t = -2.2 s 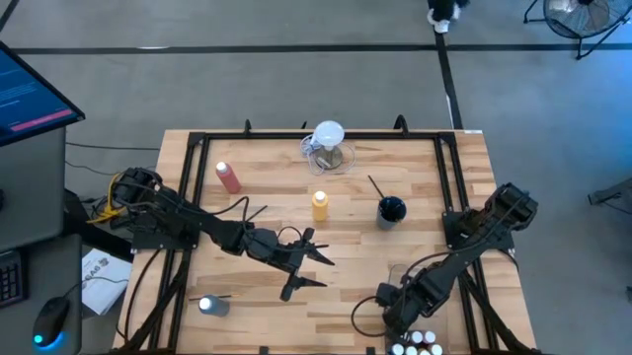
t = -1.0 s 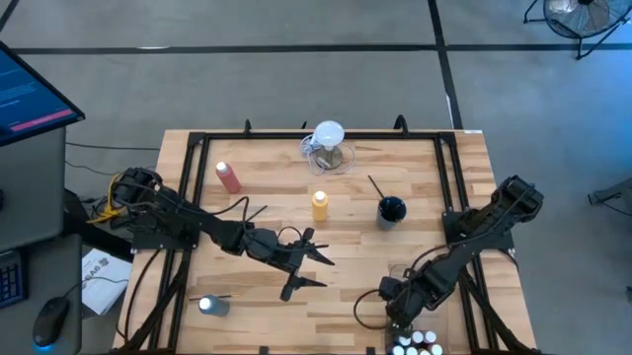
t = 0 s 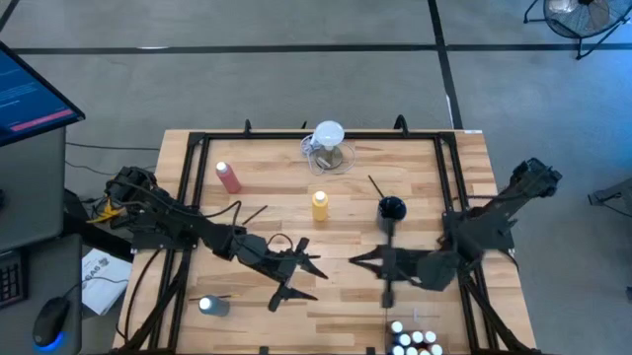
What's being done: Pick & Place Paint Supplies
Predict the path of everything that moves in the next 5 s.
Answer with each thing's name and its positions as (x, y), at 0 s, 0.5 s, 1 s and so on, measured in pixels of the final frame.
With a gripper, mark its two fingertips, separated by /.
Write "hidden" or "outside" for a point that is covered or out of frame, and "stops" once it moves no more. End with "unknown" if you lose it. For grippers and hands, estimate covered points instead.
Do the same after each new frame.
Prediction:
black paintbrush: (251, 218) (251, 218) (251, 218) (251, 218) (251, 218) (251, 218) (251, 218) (251, 218) (251, 219) (257, 230) (264, 239)
robot's left gripper: (326, 282)/(319, 300) (297, 304)/(289, 322) (289, 276)/(286, 295) (251, 216)/(257, 229) (227, 214)/(234, 225) (232, 219)/(239, 229) (232, 225)/(238, 234) (232, 227)/(237, 235) (233, 232)/(234, 232) (235, 238)/(235, 238) (243, 250)/(243, 250)
robot's right gripper: (350, 259)/(350, 259) (327, 262)/(327, 257) (326, 275)/(325, 270) (313, 240)/(312, 236) (312, 215)/(311, 211) (312, 210)/(311, 206) (312, 205)/(312, 201) (312, 205)/(311, 201) (312, 206)/(312, 202) (304, 213)/(303, 210) (288, 227)/(287, 224)

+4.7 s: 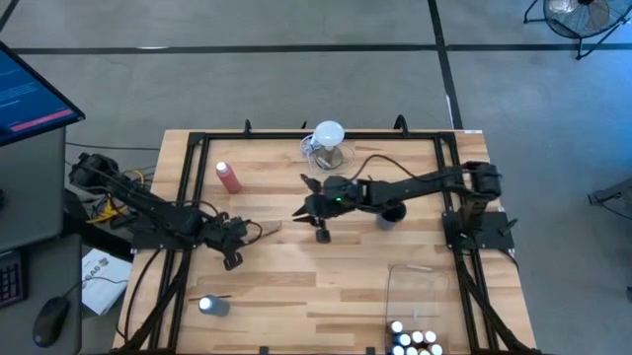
black paintbrush: (261, 237) (267, 241) (272, 244) (276, 241) (278, 238) (281, 231) (289, 224) (301, 226) (302, 222) stops
robot's left gripper: (240, 246)/(240, 246) (244, 250)/(244, 250) (256, 251)/(256, 251) (261, 249)/(261, 249) (272, 239)/(272, 239) (281, 236)/(281, 236) (286, 226)/(286, 226) (300, 231)/(300, 231) (300, 227)/(300, 227) stops
robot's right gripper: (294, 219)/(293, 215) (290, 228)/(289, 224) (290, 235)/(289, 232) (296, 237)/(294, 233) (315, 215)/(314, 214) (311, 224)/(306, 208) (309, 222)/(304, 202) (308, 221)/(304, 200) (308, 219)/(305, 204) (308, 222)/(306, 212) (308, 219)/(307, 209)

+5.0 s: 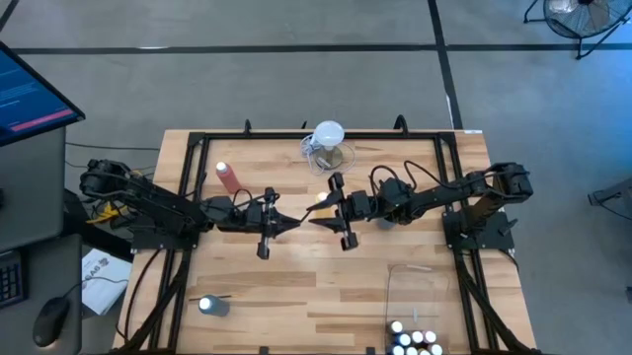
black paintbrush: (303, 219) (303, 219) (303, 219) (306, 212) (314, 214) (320, 221) (317, 227) (313, 229) (309, 231) (311, 235) (315, 234)
robot's left gripper: (301, 224)/(301, 224) (301, 223)/(301, 223) (301, 223)/(301, 224) (300, 211)/(301, 230) (300, 211)/(301, 231) (291, 221)/(286, 237) (285, 244)/(277, 247) (283, 240)/(275, 243) (290, 224)/(285, 229) (311, 228)/(303, 232) (315, 237)/(307, 240)
robot's right gripper: (308, 219)/(307, 209) (308, 214)/(307, 208) (306, 213)/(306, 212) (306, 204)/(306, 204) (307, 205)/(307, 205) (321, 224)/(321, 224) (308, 232)/(308, 232) (294, 244)/(294, 244) (293, 246)/(293, 246) (295, 249)/(295, 249) (299, 250)/(299, 250)

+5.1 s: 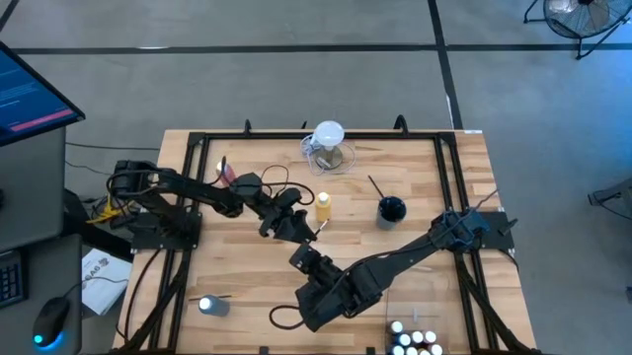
black paintbrush: (316, 234) (316, 234) (316, 234) (316, 235) (316, 236) (314, 233) (305, 216) (294, 215) (281, 225) (289, 219) (307, 223)
robot's left gripper: (315, 240)/(307, 243) (318, 240)/(311, 244) (321, 244)/(316, 247) (323, 236)/(318, 239) (317, 243)/(317, 243) (317, 243)/(317, 243) (313, 228)/(313, 228) (293, 213)/(293, 213) (287, 225)/(287, 225) (293, 220)/(293, 220) (313, 225)/(313, 225)
robot's right gripper: (299, 250)/(299, 250) (299, 250)/(299, 250) (299, 250)/(299, 250) (300, 249)/(299, 249) (301, 252)/(299, 251) (304, 253)/(298, 245) (312, 244)/(317, 225) (294, 255)/(298, 236) (286, 272)/(288, 252) (336, 225)/(333, 207) (324, 224)/(322, 207)

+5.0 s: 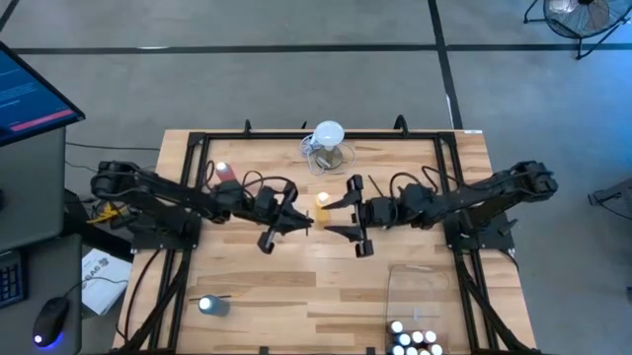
robot's left gripper: (313, 225)/(313, 225) (312, 222)/(312, 222) (313, 221)/(313, 221) (313, 222)/(313, 222) (313, 228)/(313, 228) (303, 233)/(303, 233) stops
robot's right gripper: (324, 224)/(322, 207) (319, 213)/(317, 196) (307, 224)/(304, 206) (305, 225)/(303, 207) (318, 212)/(316, 200) (330, 219)/(331, 207) (316, 229)/(316, 215) (310, 227)/(310, 215) (307, 234)/(306, 223) stops

